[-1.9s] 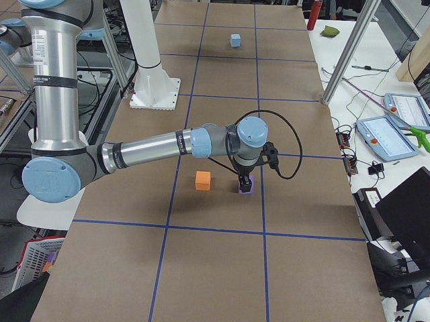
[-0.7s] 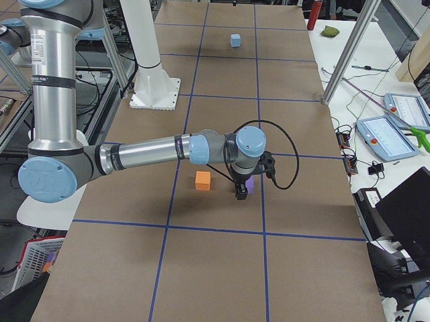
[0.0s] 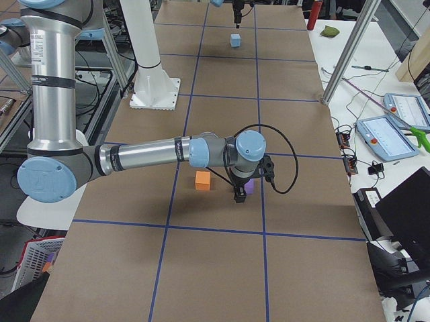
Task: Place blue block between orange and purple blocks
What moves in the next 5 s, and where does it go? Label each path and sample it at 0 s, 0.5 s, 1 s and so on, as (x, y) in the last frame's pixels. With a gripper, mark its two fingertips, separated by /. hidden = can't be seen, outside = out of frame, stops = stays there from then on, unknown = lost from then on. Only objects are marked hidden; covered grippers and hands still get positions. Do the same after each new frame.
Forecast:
light blue block: (235, 40) (235, 40) (235, 40) (238, 42) (241, 45) (239, 53) (231, 74) (225, 95) (221, 110) (219, 111) (218, 113)
left gripper: (238, 28)/(238, 26) (237, 35)/(237, 32) (236, 42)/(236, 38) (238, 46)/(238, 41) (240, 48)/(241, 44) (239, 56)/(239, 52) (230, 77)/(230, 72) (223, 99)/(224, 93) (219, 113)/(220, 105) (219, 105)/(219, 98) (218, 97)/(219, 91)
right gripper: (240, 202)/(241, 193) (240, 202)/(241, 193) (240, 202)/(241, 193) (240, 201)/(241, 192) (241, 200)/(242, 191) (241, 199)/(242, 189) (240, 197)/(241, 188) (240, 195)/(240, 186) (240, 191)/(240, 182) (241, 182)/(241, 173) (242, 173)/(242, 165)

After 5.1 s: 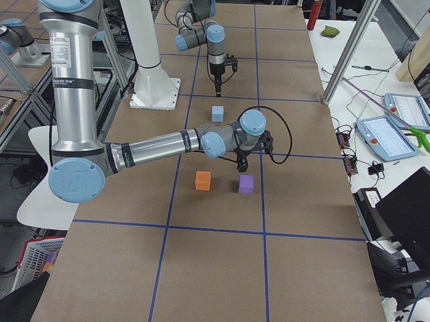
light blue block: (218, 113) (218, 113) (218, 113) (218, 113) (218, 113) (218, 113) (218, 113) (218, 113) (220, 132) (224, 153) (226, 169)
left gripper: (218, 96)/(219, 90) (222, 83)/(222, 77) (225, 70)/(225, 65) (228, 57)/(228, 53) stops
right gripper: (243, 171)/(243, 163) (234, 155)/(235, 147) (226, 138)/(227, 131) (218, 122)/(219, 115) (216, 119)/(217, 112) (216, 119)/(217, 112) (217, 119)/(218, 112) (218, 119)/(218, 112) (221, 138)/(221, 130) (225, 160)/(225, 152) (227, 176)/(227, 168)

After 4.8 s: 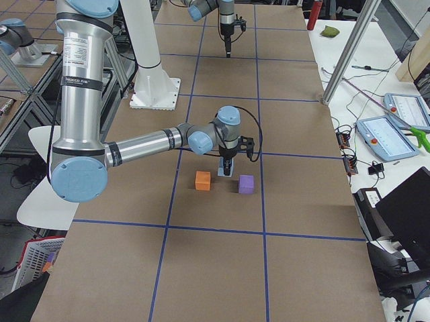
light blue block: (226, 167) (225, 173) (225, 179) stops
left gripper: (228, 57)/(228, 53) (228, 58)/(228, 54) (228, 58)/(228, 54) (228, 58)/(228, 54) (228, 58)/(228, 54) (228, 58)/(228, 54) (228, 58)/(228, 54) (233, 50)/(233, 46) (238, 41)/(238, 37) outside outside
right gripper: (227, 174)/(227, 166) (227, 180)/(227, 172) (226, 187)/(226, 178) (227, 187)/(227, 178) (228, 188)/(228, 178) (228, 188)/(228, 178) (228, 188)/(229, 178) (236, 191)/(236, 182) (243, 195)/(243, 185) (244, 199)/(244, 189) (245, 202)/(245, 193)

